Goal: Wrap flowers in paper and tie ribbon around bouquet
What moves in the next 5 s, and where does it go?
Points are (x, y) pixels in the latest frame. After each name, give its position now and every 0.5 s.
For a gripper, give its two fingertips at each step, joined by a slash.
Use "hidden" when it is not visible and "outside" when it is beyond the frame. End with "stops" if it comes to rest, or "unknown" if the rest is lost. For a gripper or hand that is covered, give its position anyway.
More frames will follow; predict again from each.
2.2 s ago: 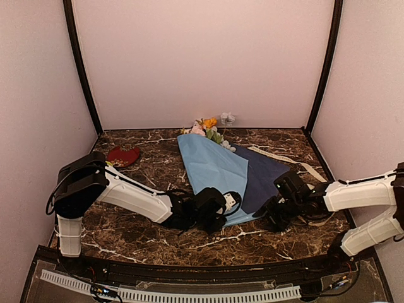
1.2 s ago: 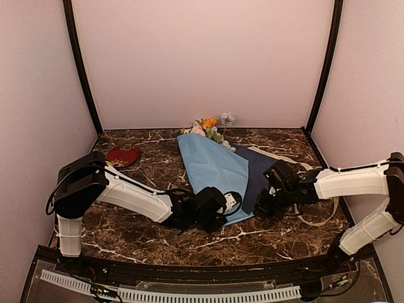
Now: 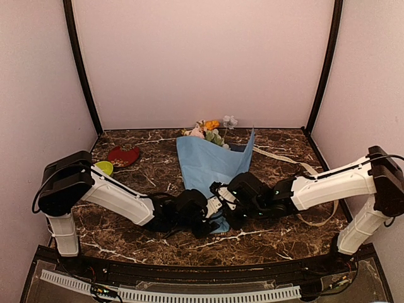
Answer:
blue wrapping paper: (211, 175) (210, 178) (210, 181) (212, 182) (208, 180) (202, 180) (200, 181) (200, 181) (200, 182) (197, 184) (196, 184)
robot's left gripper: (212, 216)/(219, 228) (199, 218)/(208, 234) (196, 219)/(206, 234) (200, 214)/(209, 227) (193, 209)/(203, 217) (194, 210)/(205, 217) (182, 196)/(195, 204) (189, 181)/(202, 187) (200, 185)/(200, 186) (184, 195)/(184, 195) (184, 199)/(184, 199)
robot's right gripper: (224, 214)/(224, 214) (212, 216)/(213, 216) (221, 217)/(221, 217) (225, 219)/(225, 219) (219, 220)/(219, 220) (207, 229)/(207, 229) (205, 231)/(205, 230) (206, 231)/(206, 231) (207, 230)/(207, 230) (210, 235)/(213, 222) (209, 228)/(216, 210)

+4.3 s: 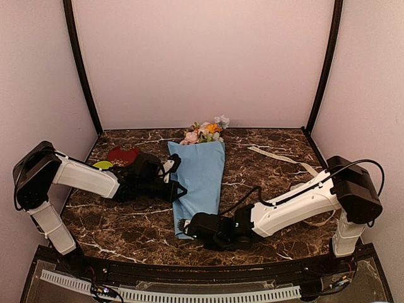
robot's left gripper: (185, 191)/(185, 191) (183, 199)/(183, 199) (187, 193)/(187, 193) (181, 191)/(181, 191) (178, 194)/(178, 194) (179, 192)/(179, 192) stops
robot's right gripper: (207, 233)/(209, 225) (215, 236)/(220, 217) (203, 222)/(209, 211) (201, 227)/(207, 218) (199, 221)/(205, 210) (188, 226)/(189, 224) (193, 239)/(193, 239) (199, 224)/(199, 224) (215, 242)/(216, 242) (188, 216)/(188, 215) (181, 233)/(181, 233)

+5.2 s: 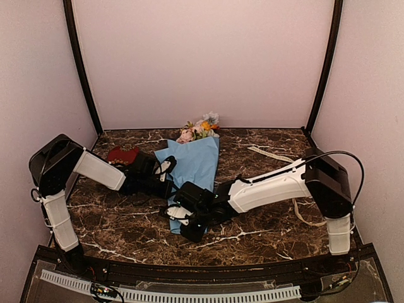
robot's left gripper: (177, 191)/(178, 191) (177, 190)/(178, 191) (150, 178)/(162, 180) (160, 177)/(167, 180) (179, 209)/(184, 211) (167, 224)/(172, 226) (160, 223)/(165, 226) (175, 214)/(180, 218) (175, 221)/(179, 224) stops
robot's right gripper: (183, 235)/(183, 235) (192, 210)/(192, 210) (195, 218)/(195, 218) (193, 220)/(193, 220) (191, 223)/(191, 223) (191, 223)/(192, 223) (192, 223)/(192, 223) (191, 224)/(191, 224) (191, 225)/(192, 225) (229, 164)/(243, 162) (315, 172)/(328, 180)

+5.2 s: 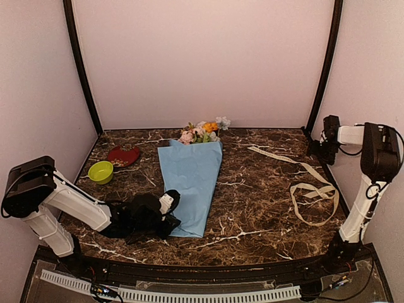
cream printed ribbon: (308, 189) (307, 188) (305, 187) (288, 192) (250, 217) (246, 224) (245, 225) (245, 225) (245, 225) (245, 225) (245, 222)
robot's left gripper: (176, 221)/(180, 224) (176, 220)/(180, 223) (176, 220)/(180, 223) (175, 220)/(179, 223) (176, 220)/(180, 223) (176, 220)/(180, 223) (177, 220)/(181, 222) (177, 220)/(181, 223) (189, 219)/(195, 231) (211, 260)/(207, 275) (210, 266)/(209, 267)
robot's right gripper: (307, 155)/(324, 161) (296, 160)/(310, 163) (290, 165)/(290, 165) (249, 153)/(249, 153) (211, 247)/(214, 236) (212, 201)/(226, 201) (198, 197)/(209, 204) (201, 204)/(201, 205) stops

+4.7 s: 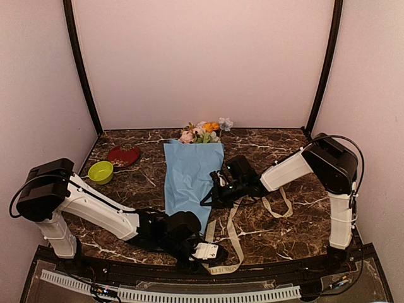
blue wrapping paper: (191, 184) (194, 179) (196, 174) (199, 169) (204, 175) (209, 184) stops
bunch of artificial flowers: (204, 133) (207, 130) (211, 127) (215, 124) (220, 127) (220, 132) stops
cream printed ribbon: (245, 225) (244, 219) (244, 212) (243, 205) (224, 197) (204, 194) (206, 195) (223, 203) stops
robot's left gripper: (212, 264)/(209, 275) (199, 259)/(199, 260) (173, 243)/(174, 243) (169, 214)/(169, 214) (137, 189)/(137, 189) (116, 134)/(116, 134) (145, 133)/(145, 133) (207, 169)/(207, 169) (202, 188)/(203, 188) stops
robot's right gripper: (202, 204)/(202, 204) (201, 200)/(201, 200) (204, 189)/(204, 189) (209, 184)/(209, 184) (215, 192)/(215, 192) (221, 203)/(221, 203) (221, 204)/(221, 204) (221, 205)/(221, 205) (221, 200)/(229, 202) (248, 204)/(257, 203) (230, 238)/(240, 230)

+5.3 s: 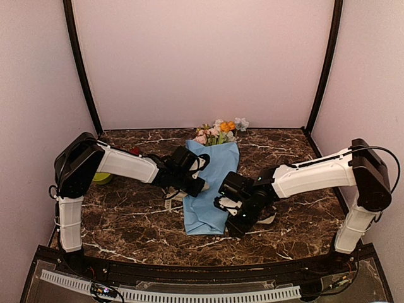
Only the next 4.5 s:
cream printed ribbon: (224, 205) (224, 205) (224, 201) (217, 196) (210, 191) (206, 188) (205, 187) stops
robot's left gripper: (202, 189)/(202, 189) (202, 189)/(202, 189) (201, 189)/(202, 189) (199, 189)/(199, 189) (192, 191)/(192, 191) (180, 189)/(181, 189) (186, 171)/(186, 172) (189, 169)/(189, 169) (189, 166)/(190, 166) (188, 165)/(190, 167)
robot's right gripper: (231, 236)/(239, 228) (228, 234)/(233, 228) (258, 186)/(259, 186) (213, 107)/(213, 107) (197, 153)/(197, 153) (188, 166)/(188, 166) (171, 173)/(178, 174) (191, 153)/(198, 156) (190, 167)/(194, 168) (192, 168)/(192, 168)

